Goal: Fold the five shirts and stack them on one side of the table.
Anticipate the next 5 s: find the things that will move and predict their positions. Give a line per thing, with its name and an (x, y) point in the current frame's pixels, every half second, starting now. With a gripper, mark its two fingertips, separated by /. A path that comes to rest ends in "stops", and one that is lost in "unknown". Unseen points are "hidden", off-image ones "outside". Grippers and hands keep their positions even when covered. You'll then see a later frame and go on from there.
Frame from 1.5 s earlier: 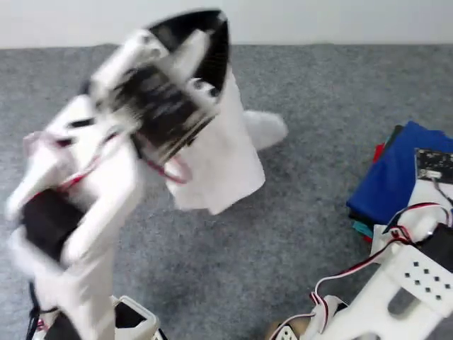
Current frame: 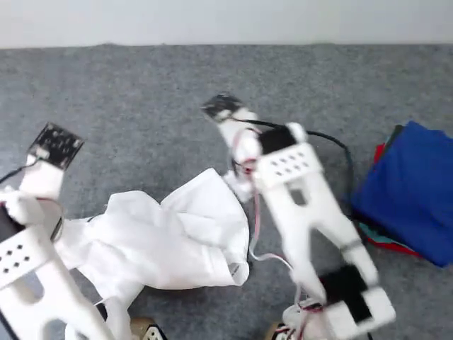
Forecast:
white printed T-shirt: (157, 237) (157, 237) (157, 237) (157, 238) (157, 239) (156, 239) (156, 239) (157, 232) (166, 216) stops
left gripper: (58, 244)/(62, 247) (64, 254)/(68, 257) (70, 263)/(74, 266) (71, 264)/(75, 267) (72, 265)/(76, 268) (72, 266)/(76, 269) (72, 266)/(76, 269) (72, 266)/(76, 269) (71, 238)/(76, 241) stops
right gripper: (245, 183)/(231, 193) (198, 189)/(184, 200) (151, 195)/(137, 207) (150, 190)/(137, 202) (149, 190)/(138, 201) (147, 197)/(138, 205) (144, 203)/(139, 208) (148, 182)/(144, 186) (193, 157)/(186, 161) (180, 155)/(168, 166) (181, 156)/(174, 163)

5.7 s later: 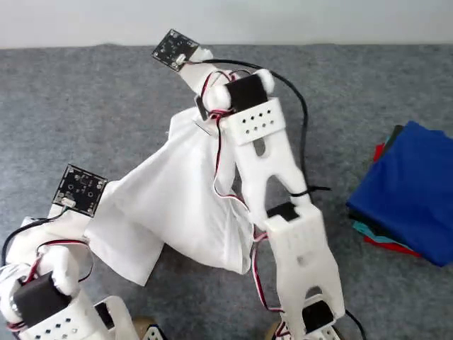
white printed T-shirt: (176, 202) (194, 217) (199, 224) (196, 226) (196, 226) (196, 226) (196, 226) (196, 226) (197, 225) (200, 223) (202, 220)
left gripper: (69, 234)/(74, 237) (96, 219)/(100, 221) (94, 215)/(99, 217) (84, 217)/(88, 220) (83, 218)/(87, 221) (82, 220)/(87, 223) (82, 223)/(86, 226) (82, 224)/(87, 227) (80, 221)/(85, 224) (74, 213)/(79, 216) (82, 196)/(103, 205)
right gripper: (212, 117)/(207, 121) (257, 150)/(252, 154) (274, 179)/(268, 182) (276, 196)/(265, 200) (283, 212)/(268, 218) (289, 223)/(271, 229) (285, 220)/(268, 225) (279, 218)/(269, 221) (286, 208)/(280, 211) (313, 188)/(307, 191) (309, 177)/(303, 180)

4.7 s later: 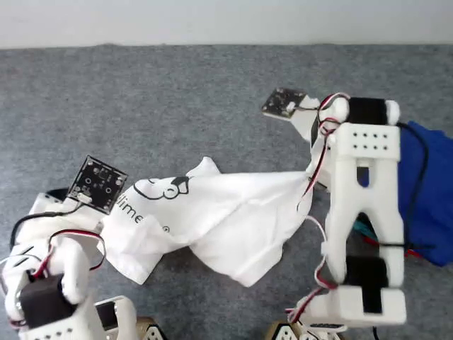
white printed T-shirt: (201, 220) (202, 220) (202, 221) (202, 221) (202, 221) (202, 221) (202, 221) (201, 221) (201, 222) (199, 215) (196, 186)
left gripper: (65, 193)/(76, 200) (93, 198)/(122, 209) (127, 209)/(152, 223) (131, 209)/(155, 223) (135, 210)/(158, 223) (139, 210)/(160, 223) (138, 206)/(160, 217) (142, 204)/(160, 213) (154, 207)/(160, 211) (138, 186)/(144, 190) (97, 138)/(102, 142)
right gripper: (321, 171)/(315, 174) (301, 181)/(295, 183) (296, 190)/(290, 193) (296, 190)/(290, 193) (296, 190)/(290, 193) (296, 190)/(290, 193) (296, 190)/(290, 193) (296, 190)/(290, 193) (296, 190)/(290, 193) (299, 179)/(294, 183) (317, 128)/(310, 133)

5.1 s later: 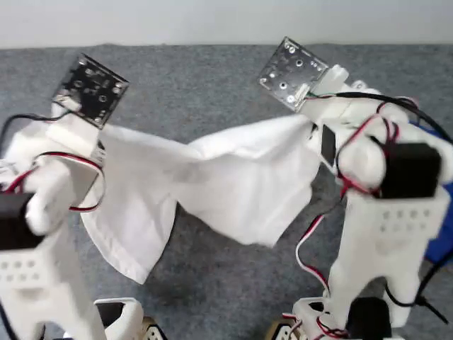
white printed T-shirt: (195, 181) (216, 120) (237, 135) (237, 170) (241, 191) (242, 198) (229, 190) (221, 175) (217, 160) (219, 183) (219, 198)
left gripper: (88, 129)/(94, 132) (71, 69)/(77, 74) (59, 61)/(71, 72) (11, 96)/(34, 108) (20, 140)/(41, 154) (34, 144)/(51, 157) (84, 124)/(94, 132) (102, 95)/(109, 101) (107, 70)/(113, 75) (120, 121)/(125, 124) (123, 152)/(128, 155)
right gripper: (320, 118)/(314, 123) (364, 3)/(354, 24) (427, 4)/(411, 19) (452, 74)/(439, 96) (452, 96)/(432, 126) (452, 113)/(440, 136) (367, 69)/(359, 92) (328, 55)/(323, 72) (317, 38)/(312, 55) (316, 90)/(310, 101) (321, 158)/(315, 164)

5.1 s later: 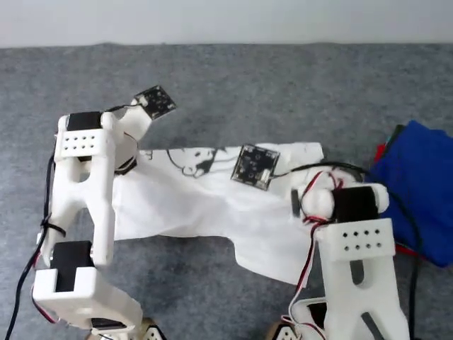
left gripper: (123, 156)/(128, 159) (119, 171)/(125, 175) (115, 174)/(127, 181) (105, 163)/(125, 174) (122, 170)/(142, 180) (123, 192)/(141, 200) (112, 200)/(129, 208) (124, 183)/(142, 192) (205, 207)/(216, 221) (257, 184)/(268, 199) (268, 171)/(278, 183)
right gripper: (322, 171)/(316, 177) (304, 232)/(299, 237) (315, 237)/(297, 244) (317, 216)/(298, 225) (305, 191)/(287, 201) (305, 190)/(289, 200) (313, 182)/(296, 192) (327, 168)/(310, 178) (390, 206)/(374, 207) (419, 230)/(406, 227) (421, 238)/(409, 234)

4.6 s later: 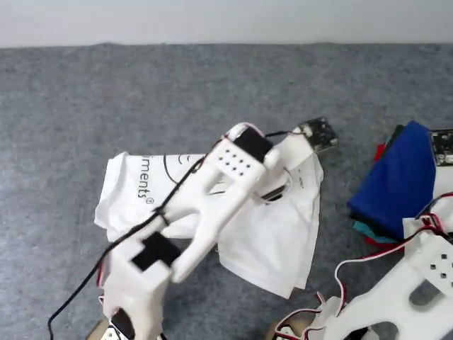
white printed T-shirt: (218, 205) (218, 204) (218, 203) (218, 202) (218, 202) (218, 202) (218, 202) (218, 202) (216, 199) (213, 194) (212, 193)
left gripper: (265, 177)/(277, 191) (269, 169)/(278, 181) (272, 161)/(280, 170) (275, 154)/(282, 159) (282, 157)/(292, 169) (269, 227)/(273, 242) (269, 251)/(272, 263) (271, 265)/(272, 273) (271, 249)/(273, 254) (266, 223)/(269, 229) (263, 207)/(266, 215)
right gripper: (423, 234)/(411, 230) (420, 239)/(408, 235) (417, 244)/(406, 241) (413, 249)/(403, 246) stops

